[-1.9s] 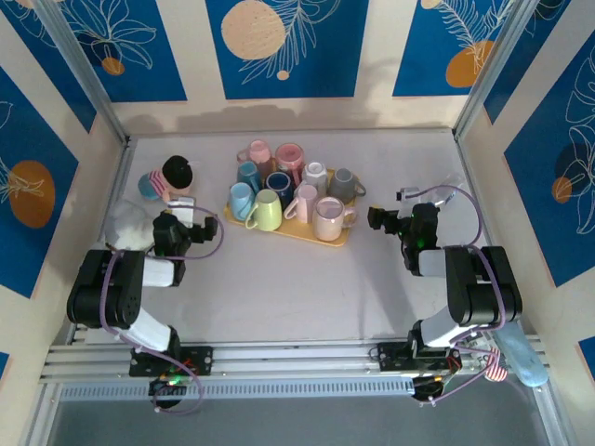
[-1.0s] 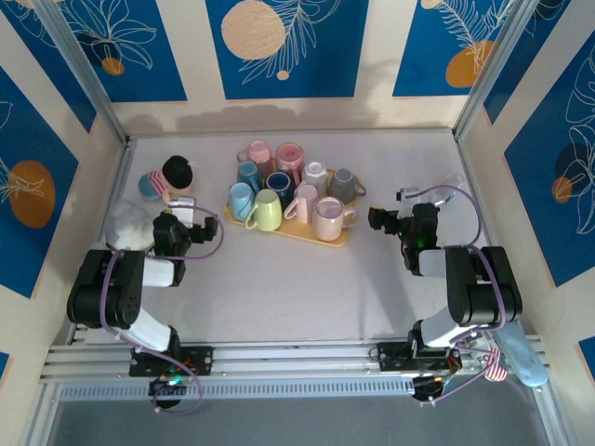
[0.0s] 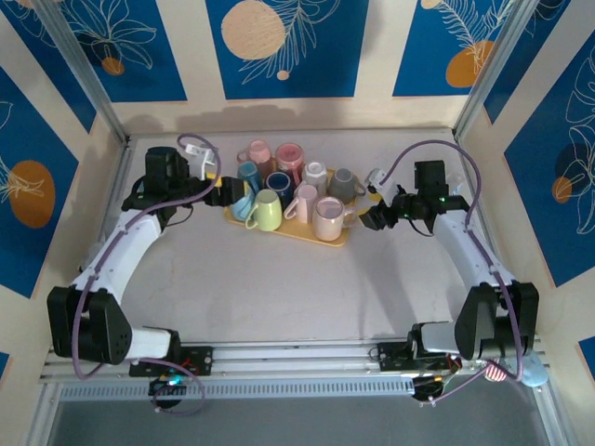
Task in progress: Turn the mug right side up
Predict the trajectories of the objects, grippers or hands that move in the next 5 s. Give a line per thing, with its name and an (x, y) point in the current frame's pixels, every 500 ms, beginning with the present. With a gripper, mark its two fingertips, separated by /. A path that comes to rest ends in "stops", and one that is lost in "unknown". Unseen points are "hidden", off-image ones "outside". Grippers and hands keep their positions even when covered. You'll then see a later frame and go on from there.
large iridescent pink mug: (330, 218) (330, 218) (330, 218) (329, 219) (330, 185) (329, 150) (318, 138) (315, 137) (309, 138) (309, 143) (274, 162)
robot's left gripper: (225, 180)/(247, 185) (261, 197)/(276, 202) (261, 197)/(276, 202) (261, 197)/(276, 202) (258, 192)/(273, 197) (274, 184)/(283, 183) (300, 177)/(301, 169) (303, 171)/(302, 163) (305, 165)/(304, 160) (305, 164)/(305, 162) (281, 181)/(283, 179)
robot's right gripper: (359, 213)/(368, 198) (353, 218)/(356, 201) (350, 223)/(350, 209) (349, 219)/(349, 215) (352, 208)/(354, 203) (345, 166)/(348, 165) (329, 156)/(331, 158) (324, 157)/(325, 159) (318, 159)/(319, 161) (315, 158)/(319, 164) (340, 161)/(351, 166)

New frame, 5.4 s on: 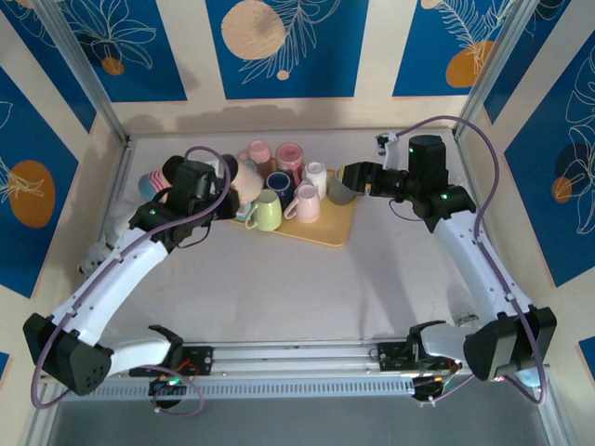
large iridescent pink mug: (239, 180) (202, 196) (188, 205) stops
robot's left gripper: (229, 197)/(234, 196) (180, 215)/(186, 214) (185, 215)/(190, 215) (189, 221)/(194, 221) (180, 219)/(202, 216) (191, 199)/(215, 200) (237, 198)/(254, 204) (243, 196)/(260, 203) stops
robot's right gripper: (341, 173)/(355, 175) (326, 187)/(339, 187) (324, 189)/(338, 189) (323, 191)/(336, 192) (323, 191)/(337, 191) (342, 193)/(356, 193) (356, 191)/(367, 184) (353, 188)/(360, 177) (355, 194)/(359, 185) (354, 192)/(356, 189) (354, 196)/(356, 194)

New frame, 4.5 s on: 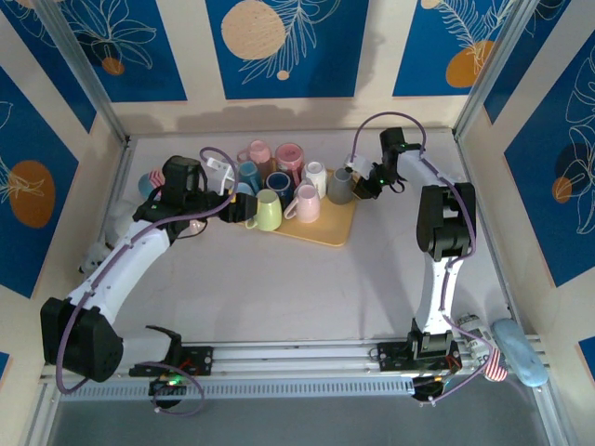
gray mug: (343, 186) (342, 192) (335, 173) (319, 150) (300, 138) (290, 137) (284, 137) (285, 138) (284, 155) (231, 198) (205, 226)
robot's left gripper: (244, 197)/(260, 203) (245, 196)/(261, 201) (247, 191)/(263, 196) (261, 185)/(272, 181) (279, 173)/(283, 166) (290, 169)/(290, 163) (289, 164)/(289, 161) (291, 164)/(291, 163) (285, 177)/(286, 176) (240, 218)/(244, 218) (201, 252)/(205, 252)
robot's right gripper: (354, 192)/(356, 189) (354, 196)/(356, 194) (350, 183)/(352, 181) (331, 162)/(333, 162) (308, 153)/(309, 154) (296, 153)/(296, 154) (291, 154)/(292, 154) (290, 156)/(293, 159) (321, 158)/(328, 159) (333, 178)/(343, 178) (307, 200)/(316, 197)

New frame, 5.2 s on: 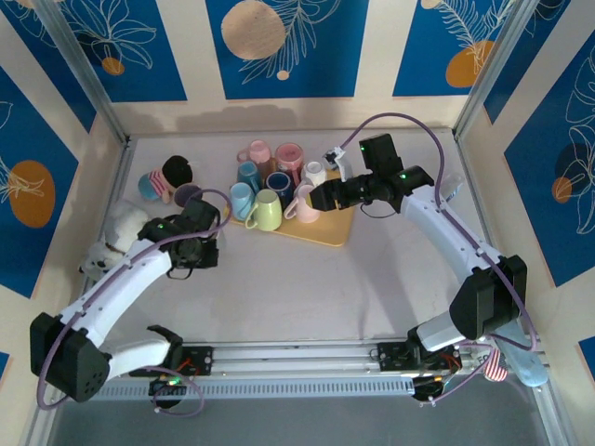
small pale pink mug: (305, 203) (305, 203) (305, 203) (305, 203) (305, 203) (305, 203) (305, 203) (306, 203) (324, 208) (329, 208) (328, 205)
robot's left gripper: (202, 258)/(206, 258) (202, 260)/(206, 260) (199, 260)/(208, 260) (199, 242)/(221, 242) (216, 228)/(237, 230) stops
robot's right gripper: (307, 201)/(317, 198) (307, 203)/(316, 201) (306, 206)/(316, 204) (314, 204)/(327, 205) (301, 207)/(318, 215) (289, 194)/(306, 208) (290, 201)/(307, 216) (295, 202)/(310, 216) (317, 220)/(332, 228) (318, 218)/(331, 219) (321, 215)/(329, 215)

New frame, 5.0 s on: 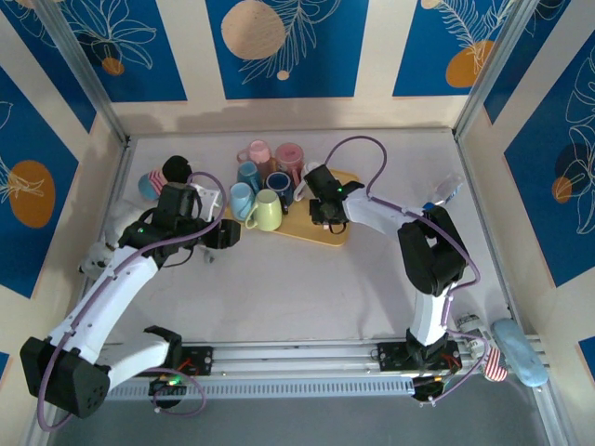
small pale pink mug: (328, 205) (329, 205) (329, 204) (329, 203) (330, 203) (301, 186) (275, 165) (270, 161) (266, 161) (265, 163) (264, 165)
robot's left gripper: (218, 226)/(238, 229) (220, 225)/(239, 227) (223, 224)/(242, 226) (223, 227)/(242, 229) (226, 225)/(244, 226) (244, 217)/(257, 213) (256, 205)/(263, 196) (257, 192)/(259, 185) (264, 191)/(265, 185) stops
robot's right gripper: (321, 215)/(329, 215) (325, 213)/(329, 213) (325, 214)/(334, 213) (327, 213)/(333, 213) (329, 215)/(333, 215) (307, 201)/(310, 200) (280, 181)/(282, 181) (274, 177)/(276, 178) (270, 177)/(272, 178) (264, 180)/(265, 181) (264, 177)/(270, 183)

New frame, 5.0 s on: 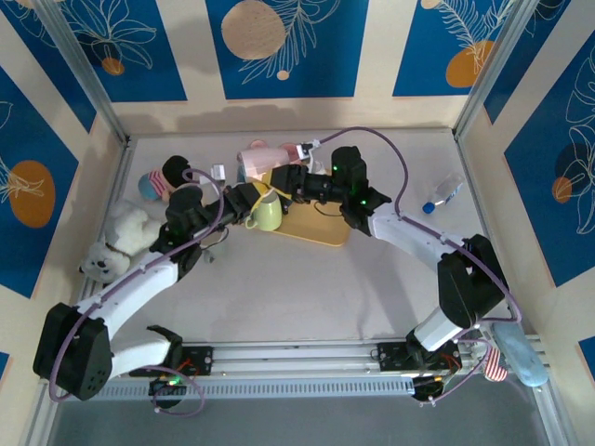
gray mug: (208, 237) (208, 237) (208, 237) (208, 237) hidden hidden hidden hidden hidden hidden (196, 233)
small pale pink mug: (264, 165) (252, 197) (241, 228) (230, 247) (230, 243) stops
robot's left gripper: (265, 190)/(266, 188) (251, 210)/(254, 210) (229, 248)/(232, 250) (220, 261)/(224, 261) (224, 256)/(228, 257) (215, 257)/(219, 257) (217, 254)/(221, 254) (214, 251)/(227, 253) (213, 248)/(232, 251) (224, 224)/(240, 226) (227, 222)/(243, 226)
robot's right gripper: (264, 178)/(271, 183) (315, 181)/(328, 185) (330, 193)/(345, 199) (329, 196)/(344, 201) (330, 195)/(344, 201) (331, 195)/(345, 201) (332, 194)/(346, 200) (334, 194)/(348, 201) (334, 200)/(346, 205) (309, 200)/(316, 205) (293, 186)/(302, 192)

